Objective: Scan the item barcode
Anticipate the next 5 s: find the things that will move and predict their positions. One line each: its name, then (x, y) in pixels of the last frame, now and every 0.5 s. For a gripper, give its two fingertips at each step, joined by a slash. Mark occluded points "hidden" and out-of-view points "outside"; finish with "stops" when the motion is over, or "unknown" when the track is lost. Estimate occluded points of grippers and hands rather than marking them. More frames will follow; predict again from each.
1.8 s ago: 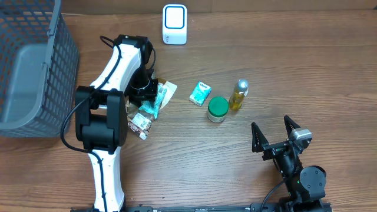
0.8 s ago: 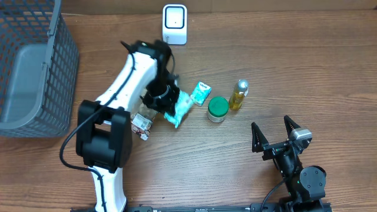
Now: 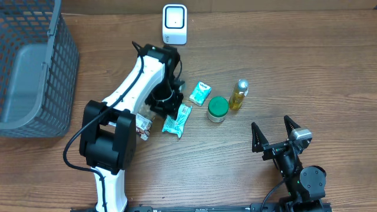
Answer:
robot's left gripper: (166, 117)/(175, 119) (172, 119)/(178, 120) (171, 118)/(180, 120) (170, 120)/(179, 122) (168, 122)/(178, 124) (164, 122)/(176, 124) (163, 133)/(174, 134) (163, 114)/(174, 117) (168, 107)/(175, 108) (180, 112)/(185, 112) (168, 100)/(168, 100)

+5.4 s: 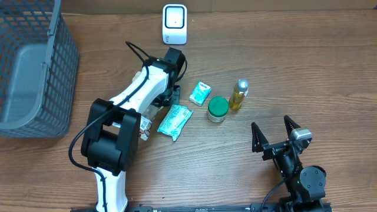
teal wipes packet: (175, 122) (177, 123) (178, 123) (178, 123) (178, 124) (180, 125) (182, 125) (182, 125) (185, 114) (187, 121) (184, 120)
robot's left gripper: (164, 105)/(164, 105) (190, 114)/(190, 114) (167, 103)/(184, 105) (159, 111)/(175, 116) (163, 114)/(177, 118) (167, 122)/(178, 124) (169, 121)/(180, 123) (176, 121)/(177, 121) (179, 110)/(179, 110) (179, 115)/(180, 115) (175, 115)/(176, 115)

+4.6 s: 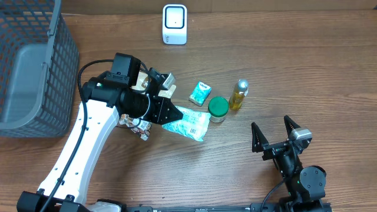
teal wipes packet: (187, 123) (183, 119) (161, 43) (161, 13) (169, 6) (176, 11) (171, 12) (174, 35) (183, 85) (187, 111) (189, 112)
robot's left gripper: (179, 117)/(179, 117) (174, 113)/(175, 113) (142, 36)/(143, 36) outside outside (178, 4)/(179, 4) outside (165, 26)/(166, 27) (171, 84)/(172, 85) (181, 106)/(182, 106) (182, 96)/(194, 105)

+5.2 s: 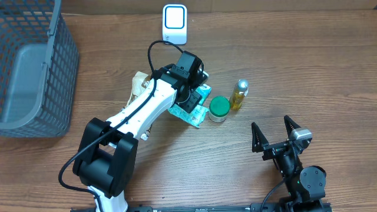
beige and brown snack pouch: (146, 105) (146, 105) (146, 105) (146, 105) (146, 105) (147, 105) (157, 108) stops
robot's left gripper: (180, 95)/(193, 104) (163, 113)/(163, 113) (168, 120)/(168, 120) (182, 102)/(182, 102) (123, 88)/(144, 88) (112, 100)/(134, 101) (132, 107)/(142, 107) (130, 111)/(141, 108) (133, 105)/(151, 102) (135, 102)/(151, 101) (142, 104)/(154, 104)

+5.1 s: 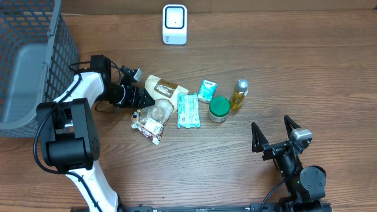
beige and brown snack pouch: (159, 109) (160, 111) (159, 112) (157, 111) (147, 98) (156, 93) (139, 104) (148, 115) (148, 115) (148, 116) (150, 118)
robot's left gripper: (142, 105)/(154, 104) (142, 111)/(155, 109) (144, 112)/(151, 111) (146, 113)/(148, 112) (138, 101)/(139, 101) (147, 99)/(147, 99) (133, 111)/(133, 111) (126, 111)/(140, 100) (124, 115)/(141, 109) (137, 115)/(143, 113) (140, 114)/(144, 113)

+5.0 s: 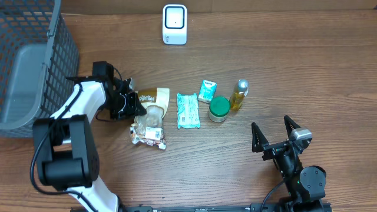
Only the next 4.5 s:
beige and brown snack pouch: (150, 118) (161, 94) (159, 73) (157, 53) (159, 34) (165, 18) (171, 6) (171, 8) (168, 14) (171, 34)
robot's left gripper: (140, 114)/(144, 113) (153, 92)/(155, 90) (160, 100)/(161, 98) (148, 78)/(152, 77) (143, 11)/(149, 10) outside outside outside outside (163, 47)/(166, 48)

